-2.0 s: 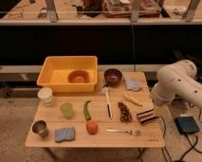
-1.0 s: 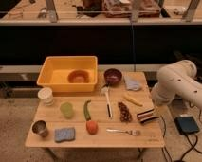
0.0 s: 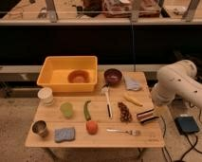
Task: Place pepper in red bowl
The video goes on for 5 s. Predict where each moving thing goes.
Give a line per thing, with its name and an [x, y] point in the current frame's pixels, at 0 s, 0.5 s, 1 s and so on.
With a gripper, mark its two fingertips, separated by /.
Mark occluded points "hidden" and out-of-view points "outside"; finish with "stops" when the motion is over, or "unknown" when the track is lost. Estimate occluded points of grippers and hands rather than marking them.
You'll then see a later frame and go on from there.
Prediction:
robot's right gripper: [155, 114]/[150, 95] [155, 113]/[150, 94] [142, 104]/[130, 88] [131, 102]/[114, 91] [130, 100]/[113, 91] [119, 102]/[102, 97] [117, 101]/[100, 97] [101, 101]/[85, 100] [99, 104]/[83, 105] [97, 107]/[82, 109] [96, 110]/[81, 112]

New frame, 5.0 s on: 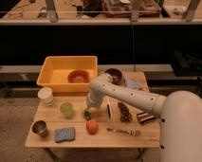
green chili pepper: [87, 111] [89, 111] [90, 111] [90, 111] [91, 110] [99, 100] [97, 78] [79, 66] [72, 65] [75, 67] [75, 71]
robot's right gripper: [96, 110]/[81, 112] [94, 112]/[83, 114] [94, 112]/[83, 114] [92, 113]/[86, 115] [93, 113]/[87, 114] [101, 102]/[95, 102] [99, 81]/[93, 79] [79, 68]/[73, 66] [71, 67]/[66, 65] [78, 69]/[71, 66] [81, 73]/[66, 67]

